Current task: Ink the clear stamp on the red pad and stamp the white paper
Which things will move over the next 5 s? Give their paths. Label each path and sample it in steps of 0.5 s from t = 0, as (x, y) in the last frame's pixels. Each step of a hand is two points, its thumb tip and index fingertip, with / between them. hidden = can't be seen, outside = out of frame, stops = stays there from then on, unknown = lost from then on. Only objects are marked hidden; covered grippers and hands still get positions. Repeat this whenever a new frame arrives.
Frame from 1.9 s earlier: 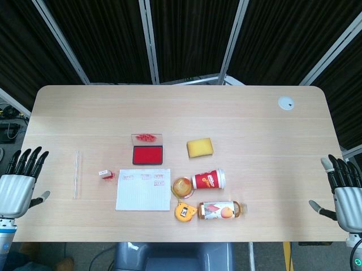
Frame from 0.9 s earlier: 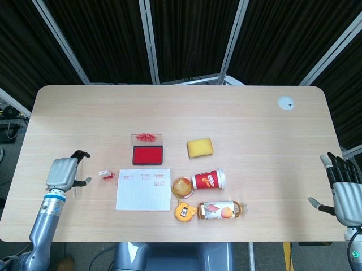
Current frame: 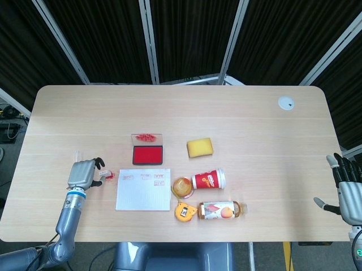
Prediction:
clear stamp: (106, 174) (106, 174) (106, 174) (107, 174) (117, 166) (137, 153) (143, 154) (145, 155) stops
left hand: (104, 177)/(104, 166) (105, 176)/(105, 167) (107, 176)/(106, 170) (108, 175)/(107, 170) (118, 168)/(117, 162) (137, 155)/(139, 148) (144, 155)/(145, 149) (145, 156)/(147, 150) (147, 156)/(148, 150) stops
right hand: (315, 199)/(328, 156) (315, 199)/(327, 156) (315, 198)/(328, 156) (316, 198)/(329, 156) (318, 197)/(331, 155) (324, 194)/(341, 152) (326, 193)/(343, 152) stops

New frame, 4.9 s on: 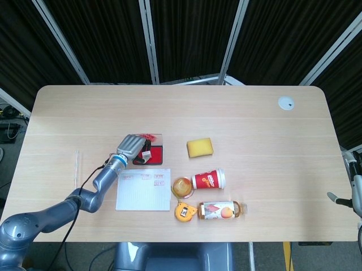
clear stamp: (147, 155) (147, 156) (146, 158) (139, 172) (136, 181) (140, 181) stops
left hand: (148, 157)/(149, 151) (148, 158)/(149, 152) (148, 160)/(148, 154) (140, 174)/(141, 168) (137, 183)/(139, 177) (141, 184)/(143, 178) stops

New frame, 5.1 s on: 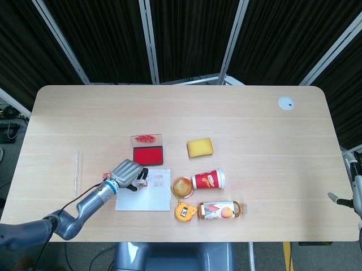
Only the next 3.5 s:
clear stamp: (142, 183) (138, 168) (112, 163) (110, 170) (108, 173) stops
left hand: (142, 185)/(144, 179) (138, 171)/(139, 165) (112, 166)/(113, 159) (110, 172)/(111, 165) (109, 174)/(109, 168) (108, 179)/(109, 170) (105, 179)/(107, 164) (95, 177)/(104, 148)
right hand: (329, 194)/(346, 153) (327, 194)/(344, 153) (325, 195)/(342, 153) (326, 195)/(342, 153) (325, 195)/(342, 153) (326, 195)/(342, 153) (324, 195)/(341, 153) (322, 196)/(339, 154)

